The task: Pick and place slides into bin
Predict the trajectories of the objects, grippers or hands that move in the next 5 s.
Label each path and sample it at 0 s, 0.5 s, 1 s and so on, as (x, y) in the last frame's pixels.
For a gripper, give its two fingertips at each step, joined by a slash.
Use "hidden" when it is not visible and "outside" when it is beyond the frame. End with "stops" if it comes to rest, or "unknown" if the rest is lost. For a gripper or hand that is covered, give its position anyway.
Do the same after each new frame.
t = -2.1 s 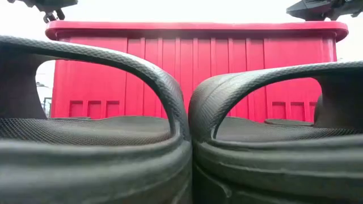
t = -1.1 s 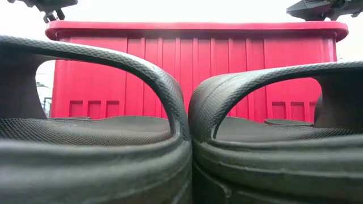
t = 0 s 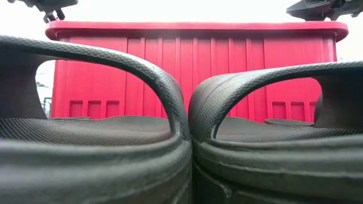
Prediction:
robot's right gripper: (280, 5)/(280, 5) (280, 5)/(280, 5) outside outside outside outside outside outside outside outside outside

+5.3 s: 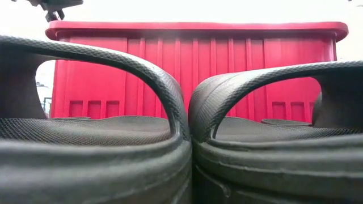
red plastic bin: (195, 83) (195, 83) (195, 83) (195, 83) (195, 83) (196, 82) (196, 82) (197, 81) (197, 81) (197, 81) (210, 77)
black slide sandal: hidden hidden (279, 2) (276, 9) hidden hidden hidden hidden hidden hidden hidden
black slide sandal: (329, 122) (329, 122) (329, 122) (329, 122) (329, 122) (329, 122) (329, 122) (329, 122) (329, 122) (329, 122) (337, 122)
robot's left gripper: (82, 1)/outside (82, 1)/outside (82, 2)/(81, 0) (82, 2)/outside (86, 7)/(85, 5) (83, 12)/(83, 11) (84, 12)/(84, 11) stops
robot's right gripper: outside outside outside outside (249, 32)/(249, 32) (250, 63)/(250, 63) (248, 91)/(248, 91) (249, 95)/(248, 95) (256, 76)/(255, 76) (256, 86)/(256, 86) (266, 108)/(265, 109)

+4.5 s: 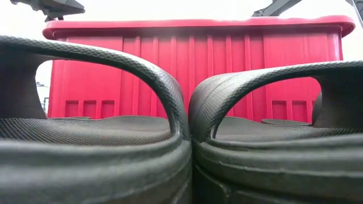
red plastic bin: (197, 81) (210, 77) (212, 79) stops
black slide sandal: (329, 122) (337, 122) stops
robot's right gripper: (256, 86)/(256, 86) (266, 108)/(265, 109) (260, 113)/(258, 113) (256, 109)/(253, 111) (254, 96)/(251, 99) (245, 65)/(244, 67) outside outside outside outside outside

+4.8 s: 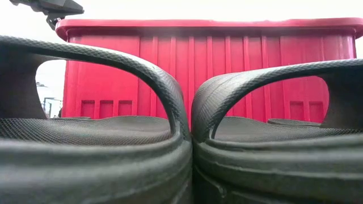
robot's left gripper: (84, 11)/(83, 9) (84, 11)/(83, 9) (84, 11)/(83, 9) (84, 11)/(83, 10) (81, 19)/(81, 18) (82, 18)/(81, 16) (82, 18)/(82, 17) (84, 20)/(83, 19) stops
robot's right gripper: outside outside outside outside outside outside (243, 15)/(243, 15) (228, 50)/(228, 50) (232, 83)/(232, 83) (230, 93)/(230, 93) (231, 96)/(229, 98)

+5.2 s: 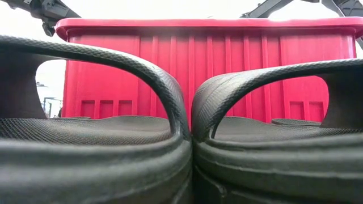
robot's left gripper: (85, 22)/(84, 21) (85, 22)/(84, 21) (85, 22)/(84, 21) (85, 22)/(84, 21) (85, 23)/(84, 21) (84, 23)/(84, 22) (85, 22)/(84, 20) (87, 13)/(87, 11) (85, 8)/(85, 6) (82, 0)/outside outside
robot's right gripper: (231, 96)/(227, 98) (226, 92)/(223, 94) (200, 75)/(200, 75) (195, 96)/(195, 96) (213, 111)/(213, 111) (207, 92)/(207, 92) (206, 34)/(206, 34) outside outside outside outside

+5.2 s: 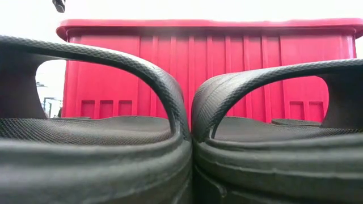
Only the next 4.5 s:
black slide sandal: (341, 122) (341, 122) (341, 122) (341, 122) (346, 122) (352, 101) (339, 46) (303, 10) (260, 15) (217, 19)
robot's right gripper: outside outside outside outside outside outside outside outside outside (219, 7)/(219, 7)

